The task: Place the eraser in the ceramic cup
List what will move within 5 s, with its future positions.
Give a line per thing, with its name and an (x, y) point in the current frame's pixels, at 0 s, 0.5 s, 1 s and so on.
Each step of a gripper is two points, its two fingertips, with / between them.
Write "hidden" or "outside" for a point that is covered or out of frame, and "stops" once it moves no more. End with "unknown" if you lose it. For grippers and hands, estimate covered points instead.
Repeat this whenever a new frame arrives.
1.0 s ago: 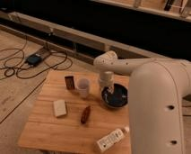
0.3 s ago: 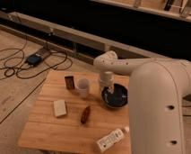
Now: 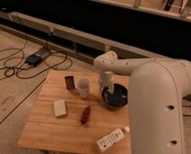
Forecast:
robot's right gripper: (99, 94)/(112, 93) (99, 94)/(112, 93) (99, 94)/(112, 93) (99, 94)/(112, 92) (93, 86)/(107, 84) (79, 82)/(93, 78) (67, 87)/(81, 82) (62, 86)/(74, 80) (61, 85)/(73, 78) (62, 84)/(71, 75) (64, 85)/(72, 75)

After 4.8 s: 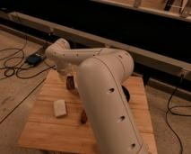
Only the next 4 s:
dark rectangular eraser: (70, 83) (70, 82) (70, 82) (71, 78) (74, 71) (82, 70) (85, 76) (86, 80) (85, 81)
robot's right gripper: (63, 84)/(71, 75) (66, 86)/(72, 76) (70, 82)/(71, 80) (70, 77)/(71, 77) (74, 68)/(75, 67) (82, 66)/(83, 66) (87, 72)/(88, 72) (85, 79)/(90, 76) (80, 83)/(92, 74)

